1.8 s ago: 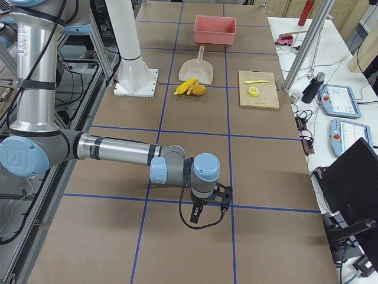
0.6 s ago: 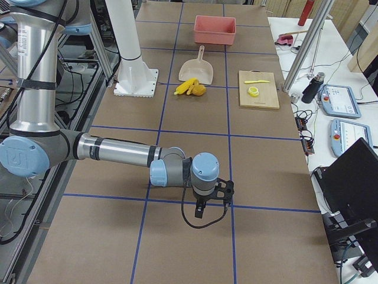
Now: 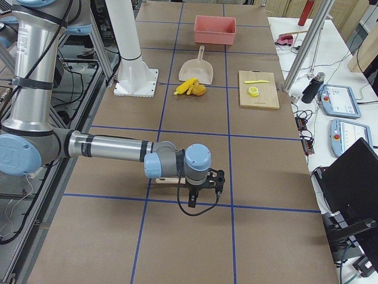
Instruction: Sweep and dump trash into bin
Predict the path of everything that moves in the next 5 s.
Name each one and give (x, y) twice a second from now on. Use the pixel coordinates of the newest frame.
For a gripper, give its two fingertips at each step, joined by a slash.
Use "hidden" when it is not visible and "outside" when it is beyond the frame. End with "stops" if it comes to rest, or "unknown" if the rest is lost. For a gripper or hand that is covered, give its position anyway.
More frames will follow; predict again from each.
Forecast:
beige hand brush with black bristles: (187, 181) (187, 181) (187, 181) (187, 181) (188, 179) (191, 158) (193, 135) (196, 111) (194, 102) (191, 96) (189, 93)
robot's left gripper: outside/(201, 0) outside/(200, 1) outside/(202, 1) (211, 10)/(205, 13) (217, 24)/(209, 26) (218, 28)/(208, 29) (209, 37)/(197, 36) (207, 40)/(195, 39) (209, 49)/(197, 48) (208, 53)/(197, 53) (207, 60)/(196, 59)
robot's right gripper: (195, 183)/(192, 203) (176, 172)/(174, 190) (170, 173)/(168, 190) (167, 174)/(165, 189) (166, 178)/(166, 183) (171, 156)/(171, 161) (179, 124)/(179, 128) (178, 106)/(178, 109) (173, 99)/(173, 102) (169, 92)/(169, 96) (168, 88)/(168, 92)

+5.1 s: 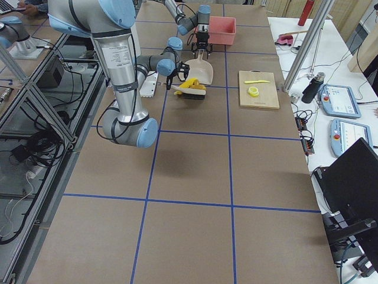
beige hand brush with black bristles: (189, 92) (190, 86) (190, 79) (188, 74) (181, 78) (173, 82) (167, 85) (162, 86) (164, 84) (166, 82) (171, 79)
yellow corn cob: (185, 85) (182, 84) (179, 84) (177, 83) (178, 82) (178, 82) (179, 81) (179, 81) (179, 81) (179, 81) (182, 78)
tan ginger root: (193, 86) (193, 80) (193, 73) stops
orange-brown potato: (200, 89) (201, 82) (202, 76) (203, 72) stops
robot's right gripper: (168, 88)/(168, 91) (169, 83)/(169, 86) (171, 76)/(170, 79) (172, 69)/(172, 72) (171, 67)/(170, 70) (159, 73)/(158, 76) (147, 80)/(146, 82) (143, 79)/(142, 82) (143, 80)/(143, 82) (146, 79)/(146, 82) (154, 74)/(154, 77)

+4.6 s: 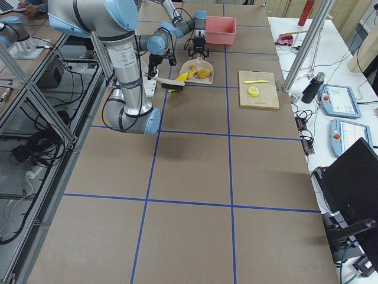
beige hand brush with black bristles: (167, 82) (172, 79) (177, 75) (181, 71) (186, 68) (194, 77) (202, 98) (198, 127) (195, 155) (189, 171) (187, 178)
yellow corn cob: (179, 81) (182, 77) (186, 73) (187, 72) stops
tan ginger root: (192, 72) (194, 72) (196, 71) (197, 71) stops
robot's right gripper: (147, 78)/(147, 81) (154, 74)/(155, 77) (160, 70)/(160, 73) (164, 67)/(164, 70) (170, 61)/(170, 63) (179, 62)/(179, 64) (182, 86)/(182, 90) (183, 119)/(184, 122) (174, 154)/(174, 159) (166, 167)/(165, 172) (165, 173)/(165, 179)

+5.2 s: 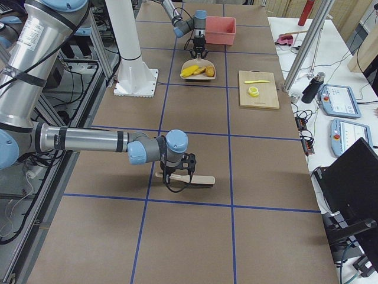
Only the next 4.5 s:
beige plastic dustpan: (198, 67) (201, 60) (206, 47) (213, 31) (218, 16) (218, 13) (217, 10) (220, 8) (226, 7) (228, 6)
yellow corn cob: (190, 71) (192, 64) (197, 52) (204, 36) (210, 21) (210, 18) (210, 14) (212, 12) (216, 13) (212, 18)
tan ginger root: (200, 70) (203, 63) (207, 50) (213, 34) (218, 20) (218, 15) (217, 11) (220, 8) (222, 10) (218, 13)
orange-brown potato: (210, 71) (213, 63) (217, 49) (223, 32) (227, 16) (226, 12) (225, 8) (226, 6) (228, 8) hidden
robot's left gripper: (200, 66)/(196, 66) (202, 63)/(198, 63) (209, 49)/(204, 49) (213, 33)/(209, 34) (214, 18)/(210, 19) (212, 9)/(208, 11) (212, 6)/(209, 7) (222, 4)/(218, 5) (231, 1)/(228, 2) outside
robot's right gripper: (165, 174)/(165, 179) (165, 175)/(165, 180) (166, 173)/(165, 183) (169, 169)/(168, 183) (182, 180)/(182, 197) (194, 198)/(194, 219) (197, 203)/(198, 223) (202, 200)/(204, 220) (211, 189)/(211, 209) (215, 175)/(213, 193)

